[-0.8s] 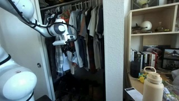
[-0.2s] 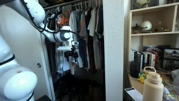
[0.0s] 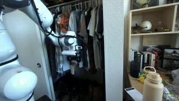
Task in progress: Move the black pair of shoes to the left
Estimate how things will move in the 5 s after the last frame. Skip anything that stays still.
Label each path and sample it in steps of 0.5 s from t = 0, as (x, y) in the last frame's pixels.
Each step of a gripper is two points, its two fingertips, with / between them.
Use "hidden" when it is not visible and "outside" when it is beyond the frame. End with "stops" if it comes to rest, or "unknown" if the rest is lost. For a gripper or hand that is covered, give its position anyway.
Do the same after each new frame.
gripper: (79, 65)/(72, 64) (80, 73)/(73, 72) (82, 79)/(75, 78) (82, 78)/(76, 77) (81, 83)/(74, 82) (81, 86)/(75, 85) (82, 85)/(76, 84) (81, 88)/(76, 87) (80, 88)/(78, 88) (80, 88)/(79, 88) (78, 85)/(77, 85)

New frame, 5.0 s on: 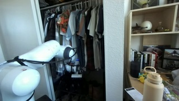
shirts on hangers: (68, 41) (66, 40) (65, 40) (65, 41) (65, 41) (66, 41) (66, 40) (65, 40) stops
gripper: (78, 85)/(77, 85) (74, 81)/(73, 81) (71, 80)/(70, 80) (68, 82)/(67, 82) (69, 81)/(65, 81) (68, 79)/(63, 79) (67, 78)/(61, 77) (63, 78)/(56, 77) (56, 79)/(49, 77) (52, 79)/(45, 76) (54, 79)/(46, 77)

